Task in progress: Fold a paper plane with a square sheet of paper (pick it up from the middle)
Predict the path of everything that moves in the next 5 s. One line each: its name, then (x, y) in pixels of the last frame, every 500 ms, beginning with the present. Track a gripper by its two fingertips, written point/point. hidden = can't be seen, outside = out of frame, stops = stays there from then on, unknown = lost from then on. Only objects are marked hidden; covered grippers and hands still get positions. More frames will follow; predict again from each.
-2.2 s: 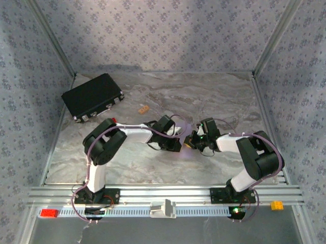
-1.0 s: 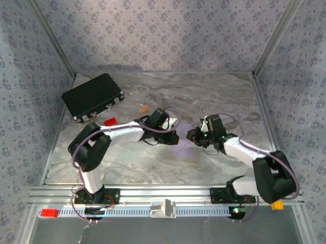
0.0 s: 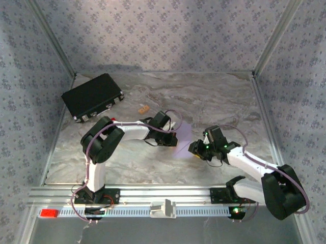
purple sheet of paper: (183, 140) (183, 140) (183, 140) (182, 139) (182, 139) (182, 139) (182, 139) (188, 138) (201, 137) (195, 137) (183, 139)
robot's left gripper: (176, 146)/(176, 146) (176, 145)/(176, 145) (177, 145)/(177, 145) (177, 145)/(177, 145) (177, 145)/(177, 145) (177, 145)/(177, 145) (176, 146)/(176, 146) (171, 136)/(175, 137) (155, 131)/(161, 131) (131, 128)/(137, 127) (127, 129)/(133, 127)
robot's right gripper: (189, 150)/(194, 153) (186, 151)/(191, 154) (183, 149)/(189, 153) (182, 140)/(188, 144) (184, 140)/(188, 143) (186, 142)/(188, 143) (187, 142)/(188, 142) (192, 136)/(192, 137) (203, 133)/(204, 133) (193, 133)/(193, 133) (169, 138)/(176, 137)

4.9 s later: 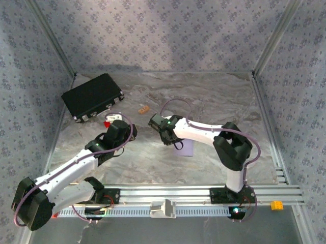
robot's left gripper: (126, 129)/(133, 127) (146, 134)/(150, 133) (168, 137)/(172, 137) (173, 140)/(177, 139) (173, 142)/(176, 142) (173, 143)/(177, 142) (175, 143)/(178, 142) (175, 143)/(177, 143) (176, 142)/(176, 142) (173, 143)/(173, 143) (172, 144)/(172, 144)
robot's right gripper: (171, 139)/(176, 137) (191, 137)/(193, 138) (188, 142)/(189, 143) (189, 144)/(189, 144) (189, 144)/(189, 144) (189, 144)/(189, 144) (189, 144)/(189, 144) (189, 144)/(189, 144) (188, 144)/(190, 145) (189, 138)/(195, 142) (182, 142)/(190, 142)

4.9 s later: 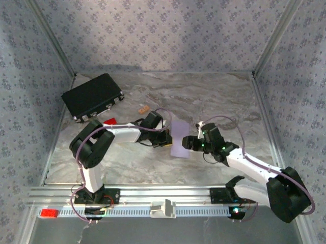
purple sheet of paper: (180, 139) (179, 138) (178, 138) (177, 137) (177, 137) (176, 138) (176, 138) (175, 138) (174, 139) (172, 140) (171, 142)
robot's left gripper: (172, 144)/(172, 144) (170, 144)/(170, 144) (170, 143)/(170, 143) (170, 142)/(170, 142) (170, 142)/(170, 142) (170, 142)/(170, 142) (170, 142)/(170, 142) (164, 143)/(169, 140) (158, 140)/(164, 137) (158, 136)/(164, 133) (166, 128)/(169, 127)
robot's right gripper: (183, 141)/(191, 142) (178, 149)/(187, 144) (171, 157)/(178, 149) (168, 158)/(174, 149) (170, 153)/(175, 148) (172, 152)/(174, 149) (173, 151)/(173, 150) (174, 151)/(174, 151) (171, 151)/(171, 151) (171, 151)/(171, 151) (169, 153)/(169, 153)

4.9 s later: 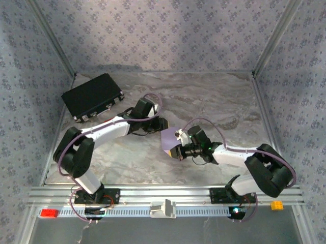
robot's left gripper: (164, 128)/(168, 127) (169, 132)/(171, 132) (167, 136)/(168, 135) stops
robot's right gripper: (169, 153)/(169, 153) (168, 153)/(168, 153) (168, 152)/(168, 152) (172, 149)/(172, 149) (175, 148)/(175, 148) stops

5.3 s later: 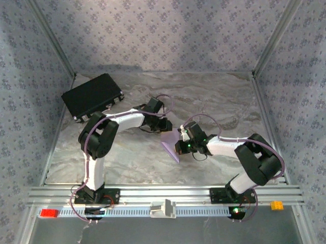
robot's left gripper: (168, 131)/(171, 131) (166, 133)/(166, 133) (170, 144)/(170, 144) (171, 145)/(171, 145) (169, 148)/(169, 148) stops
robot's right gripper: (176, 148)/(176, 148) (176, 148)/(176, 148) (176, 148)/(176, 148) (176, 148)/(176, 148) (176, 148)/(176, 148) (175, 145)/(179, 145) (170, 151)/(171, 150) (169, 155)/(170, 155) (172, 158)/(173, 158) (169, 156)/(171, 156) (173, 160)/(175, 160)

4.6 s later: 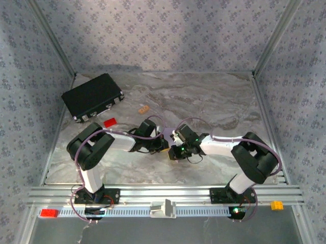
robot's left gripper: (169, 148)/(169, 148) (169, 148)/(169, 148) (169, 148)/(169, 148) (169, 148)/(169, 148) (168, 147)/(168, 147) (169, 148)/(169, 148) (164, 144)/(164, 144) (160, 141)/(160, 141) (169, 144)/(169, 144) stops
robot's right gripper: (170, 157)/(171, 157) (174, 161)/(176, 161) (177, 159)/(179, 159) (169, 152)/(171, 152) (171, 155)/(172, 155) (172, 155)/(172, 155) (172, 155)/(172, 155) (173, 155)/(173, 155) (174, 155)/(174, 155) (170, 150)/(170, 150) (172, 155)/(173, 155)

